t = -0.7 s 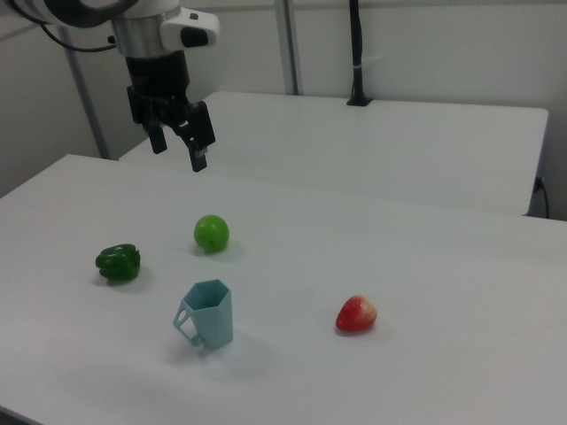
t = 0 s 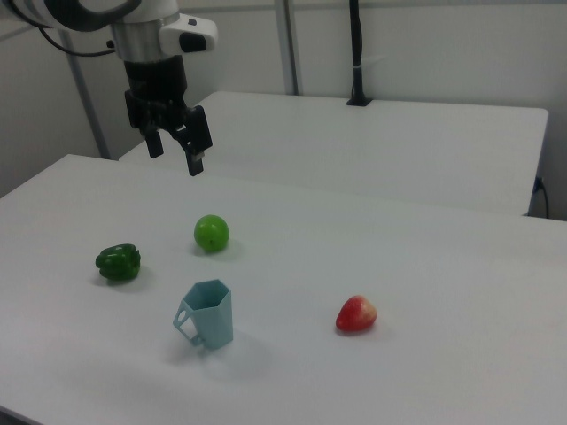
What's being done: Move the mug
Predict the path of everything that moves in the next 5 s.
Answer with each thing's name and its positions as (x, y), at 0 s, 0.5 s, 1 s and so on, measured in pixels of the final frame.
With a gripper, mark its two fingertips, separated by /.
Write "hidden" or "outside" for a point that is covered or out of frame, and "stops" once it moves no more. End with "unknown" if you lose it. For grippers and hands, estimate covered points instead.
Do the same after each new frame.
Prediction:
gripper: (197, 173)/(161, 158) (195, 179)/(159, 163) (181, 185)/(145, 167) (181, 200)/(148, 181) (177, 250)/(145, 233) (184, 295)/(160, 275) (196, 319)/(174, 296) (199, 329)/(179, 306) (198, 333)/(180, 312) (198, 334)/(182, 316) (198, 339)/(183, 322)

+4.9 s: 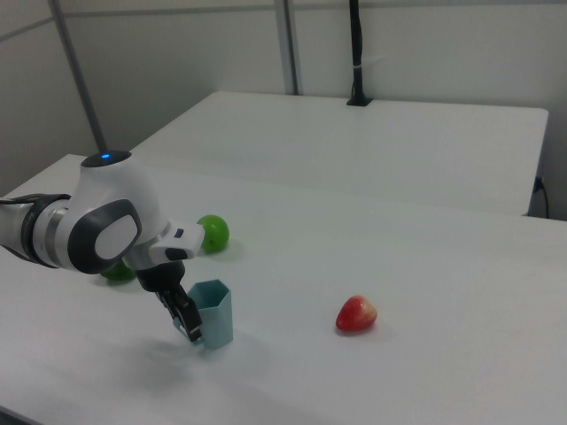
light blue hexagonal mug: (206, 314) (210, 308) (214, 302) (226, 278) (255, 220) (281, 232) (289, 239) (287, 243) stops
gripper: (198, 338)/(183, 321) (196, 338)/(187, 328) (196, 335)/(190, 328) (206, 304)/(200, 298) (241, 243)/(235, 237) (272, 252)/(267, 246) (272, 259)/(267, 254) (274, 265)/(268, 259) (278, 264)/(262, 247) (262, 236)/(240, 219) (215, 220)/(187, 203)

